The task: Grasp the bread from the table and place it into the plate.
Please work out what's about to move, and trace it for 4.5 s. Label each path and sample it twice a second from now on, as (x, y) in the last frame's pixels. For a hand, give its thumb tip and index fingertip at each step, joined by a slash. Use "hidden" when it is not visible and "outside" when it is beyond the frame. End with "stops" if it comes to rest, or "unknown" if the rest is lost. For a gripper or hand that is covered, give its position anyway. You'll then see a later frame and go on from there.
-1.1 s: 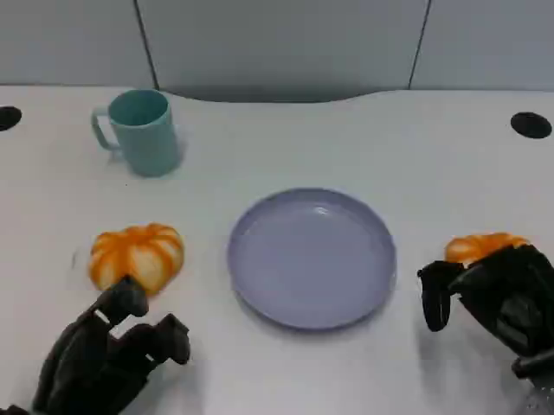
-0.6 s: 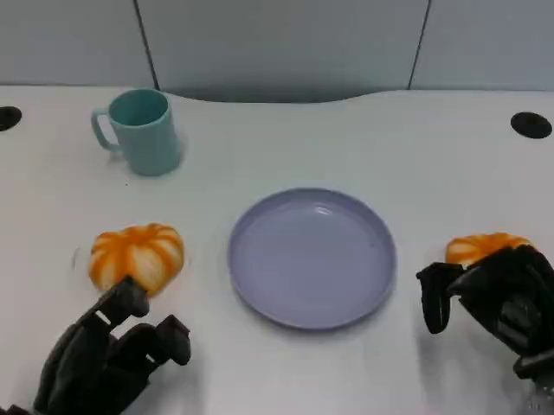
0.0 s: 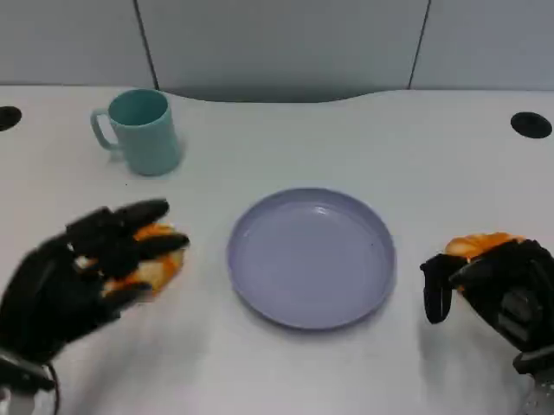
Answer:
orange striped round bread: (137, 261) (137, 261) (136, 261) (142, 227) (181, 120) (245, 204) (286, 264) (288, 277) (290, 275) (296, 273)
left robot hand: (148, 289)/(165, 206) (154, 246)/(142, 151) (161, 283)/(137, 210) (159, 250)/(153, 199) (179, 139)/(188, 90) (237, 218)/(258, 175) (273, 264)/(299, 206) (268, 239)/(292, 160) (202, 236)/(249, 171) (59, 310)/(167, 254)
right robot hand: (435, 320)/(453, 281) (432, 325)/(447, 287) (431, 336)/(450, 299) (426, 340)/(443, 309) (416, 332)/(431, 301) (403, 329)/(418, 295) (395, 330)/(410, 294) (396, 333)/(409, 297) (400, 332)/(414, 296) (411, 329)/(428, 293)

